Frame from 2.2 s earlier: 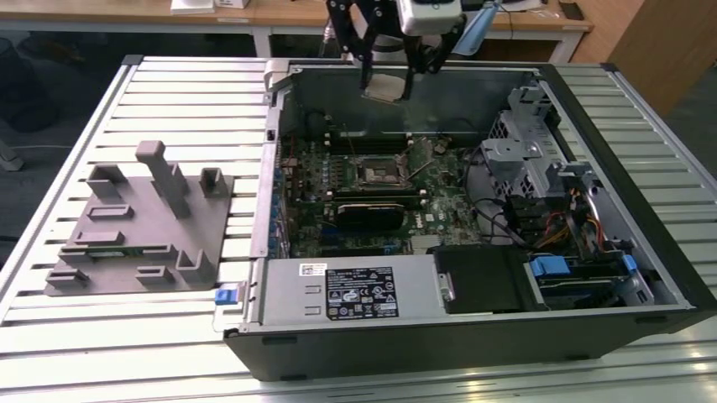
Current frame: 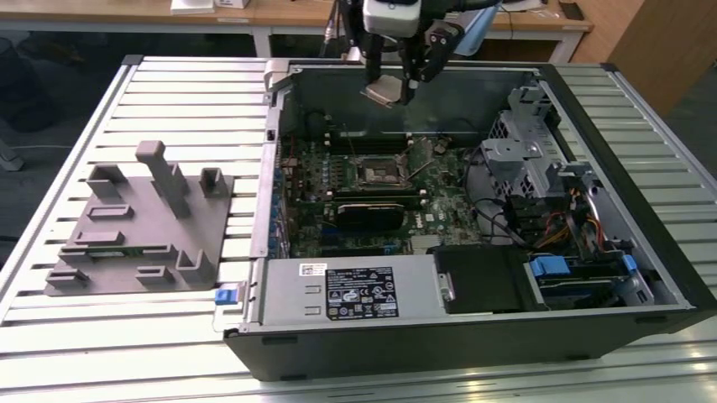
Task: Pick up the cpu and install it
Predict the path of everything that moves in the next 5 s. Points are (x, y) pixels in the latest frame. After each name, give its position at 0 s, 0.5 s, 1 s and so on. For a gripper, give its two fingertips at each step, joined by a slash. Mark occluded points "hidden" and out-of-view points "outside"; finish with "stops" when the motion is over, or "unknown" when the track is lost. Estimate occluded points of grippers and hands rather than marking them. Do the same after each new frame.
gripper: (404, 108)/(375, 91) (404, 109)/(377, 92) (403, 111)/(378, 92) (402, 112)/(380, 92) (402, 113)/(381, 92) (401, 114)/(383, 92) (400, 115)/(384, 92) (399, 116)/(385, 93) stops

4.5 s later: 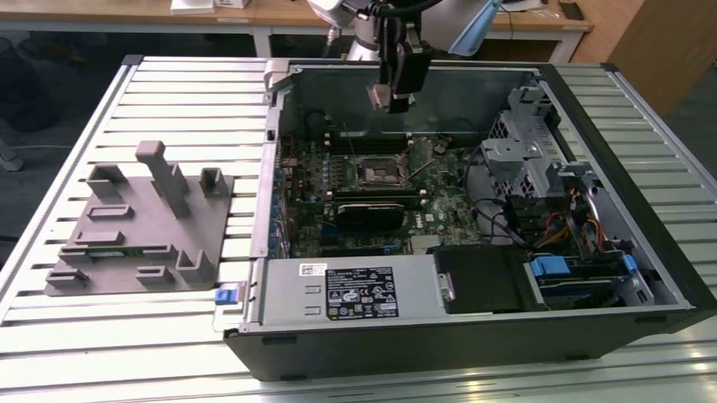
silver CPU chip: (391, 97) (392, 97) (392, 98) (392, 100) (392, 101) (391, 103) (391, 105) (390, 106) (390, 108) stops
gripper: (397, 118)/(388, 95) (397, 117)/(390, 94) (397, 118)/(390, 95) (396, 120)/(390, 97) (396, 121)/(390, 98) (396, 123)/(390, 100) (395, 125)/(389, 102) (395, 127)/(389, 104) (394, 128)/(388, 105) stops

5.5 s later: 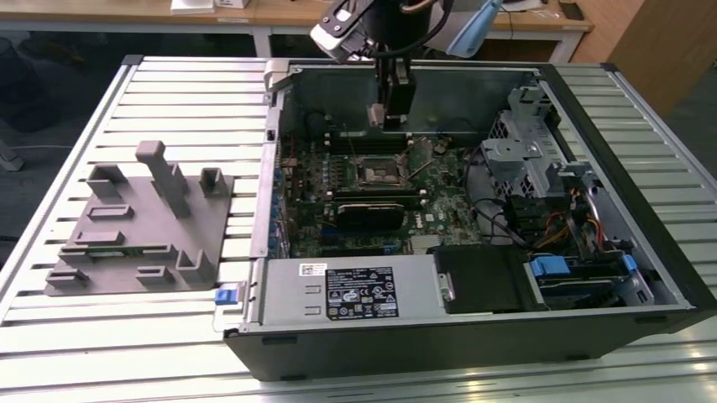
silver CPU chip: (388, 115) (387, 120) (387, 124) (386, 125) (385, 126) (385, 130) (385, 134) (384, 139) (384, 142) stops
gripper: (390, 133)/(385, 112) (390, 137)/(385, 116) (389, 141)/(384, 119) (389, 142)/(384, 120) (388, 142)/(384, 122) (388, 146)/(383, 125) (387, 151)/(383, 130) (386, 155)/(382, 134) (386, 159)/(382, 138) stops

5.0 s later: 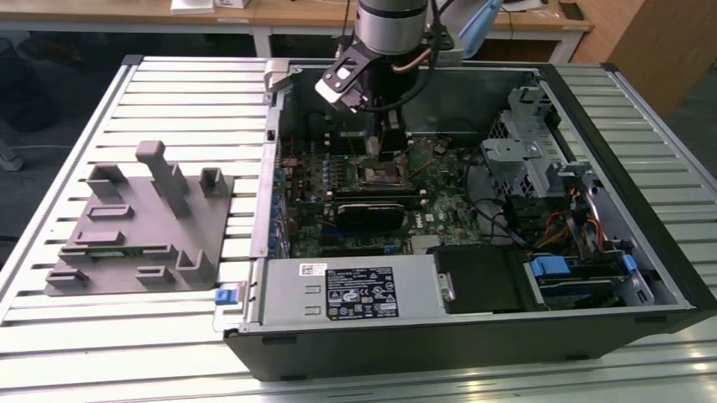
silver CPU chip: (383, 146) (383, 148) (383, 151) (384, 153) (384, 156) stops

